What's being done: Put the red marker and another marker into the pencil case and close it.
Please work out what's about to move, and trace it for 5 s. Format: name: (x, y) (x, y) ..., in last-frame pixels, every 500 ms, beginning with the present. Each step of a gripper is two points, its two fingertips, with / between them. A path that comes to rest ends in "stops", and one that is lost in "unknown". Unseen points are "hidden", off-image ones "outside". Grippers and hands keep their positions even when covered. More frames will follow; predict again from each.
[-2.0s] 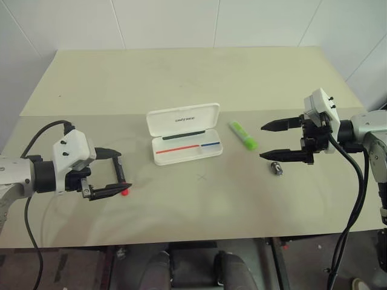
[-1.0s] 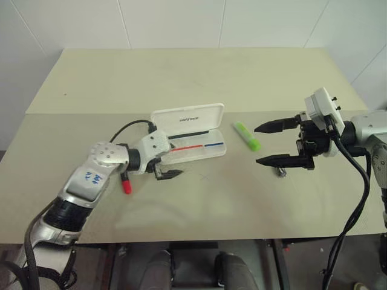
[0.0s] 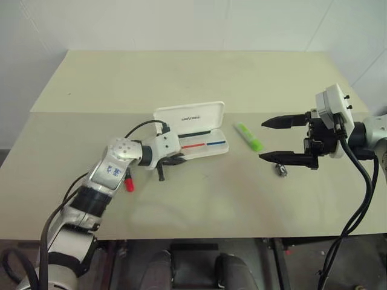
white pencil case: (190, 132) (201, 155) (203, 164) (203, 162) (200, 163) (200, 163) (200, 163) (201, 163) (203, 163) (198, 164) (200, 164)
black marker with red cap: (127, 171) (129, 171) (127, 172) (126, 172) (123, 173) (122, 174) (122, 174) (120, 166) (117, 156) (133, 173) (188, 175)
left gripper: (184, 154)/(187, 160) (192, 178)/(193, 184) (195, 180)/(197, 199) (192, 176)/(198, 207) (115, 163)/(130, 196) (109, 167)/(139, 172) (112, 167)/(127, 169) (117, 163)/(124, 163) (115, 156)/(121, 158) (137, 168)/(140, 174) (193, 172)/(192, 178)
right gripper: (261, 124)/(259, 156) (262, 124)/(259, 155) (262, 124)/(259, 155) (259, 120)/(256, 150) (256, 122)/(256, 152) (246, 126)/(250, 158) (247, 129)/(251, 161) (246, 128)/(249, 161) (244, 127)/(247, 159) (250, 125)/(253, 158) (255, 127)/(256, 160)

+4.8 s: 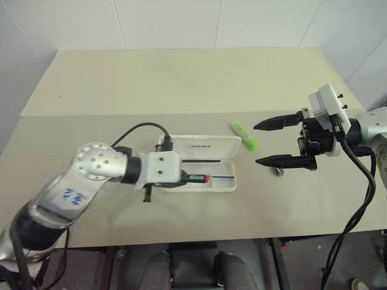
black marker with red cap: (184, 179) (195, 168) (201, 167) (200, 170) (198, 170) (196, 170) (195, 170) (195, 170) (193, 171) stops
green highlighter: (244, 136) (246, 136) (248, 137) (246, 136) (244, 135) (244, 135) (247, 133) (242, 116) (211, 154) (193, 175) (184, 181)
left gripper: (188, 176)/(187, 182) (200, 165)/(199, 172) (209, 161)/(209, 176) (201, 148)/(208, 175) (189, 132)/(203, 161) (182, 119)/(198, 145) (176, 108)/(194, 131) (167, 101)/(186, 125) (146, 133)/(157, 162) (137, 159)/(144, 190) (137, 168)/(144, 199)
right gripper: (253, 127)/(255, 161) (257, 126)/(257, 159) (259, 125)/(257, 159) (269, 129)/(261, 154) (269, 132)/(259, 148) (257, 134)/(251, 143) (247, 135)/(244, 139) (249, 121)/(245, 126) (222, 152)/(220, 164) (203, 168)/(202, 183) (190, 173)/(191, 187)

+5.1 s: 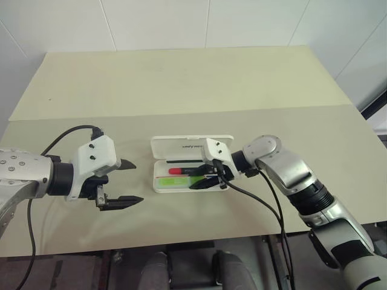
white pencil case: (192, 164) (192, 164) (196, 164) (196, 164) (196, 164) (196, 164) (196, 164) (197, 164) (197, 164) (199, 163) (198, 171)
small gray pencil sharpener: hidden hidden (274, 168) (274, 168) (271, 168) (251, 173) (231, 177) (223, 180) stops
left gripper: (137, 167)/(144, 199) (138, 167)/(146, 199) (183, 158)/(188, 194) (199, 161)/(205, 194) (207, 163)/(212, 195) (199, 166)/(204, 197) (190, 170)/(195, 199) (188, 167)/(194, 199) (162, 119)/(172, 151) (160, 110)/(166, 124) (171, 150)/(172, 152)
right gripper: (188, 175)/(189, 188) (187, 169)/(189, 196) (264, 143)/(257, 166) (273, 154)/(262, 170) (269, 164)/(263, 172) (247, 170)/(243, 178) (225, 175)/(223, 183) (216, 172)/(214, 193) (244, 152)/(243, 182) (258, 128)/(257, 160) (256, 118)/(254, 152)

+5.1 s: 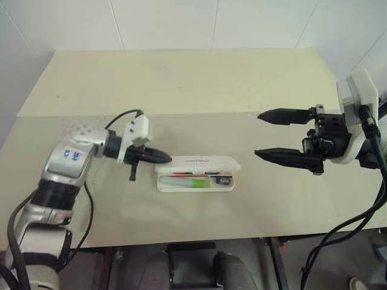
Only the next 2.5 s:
white pencil case: (197, 173) (203, 167) (197, 166) (198, 167) stops
black marker with red cap: (197, 171) (203, 166) (198, 164) hidden hidden hidden
green highlighter: (183, 182) (188, 172) (183, 170) hidden hidden hidden
left gripper: (171, 158)/(172, 161) (179, 179)/(180, 182) (172, 178)/(172, 181) (176, 171)/(177, 174) (181, 164)/(182, 166) (188, 162)/(189, 164)
right gripper: (257, 117)/(254, 152) (255, 129)/(251, 161) (252, 127)/(249, 159) stops

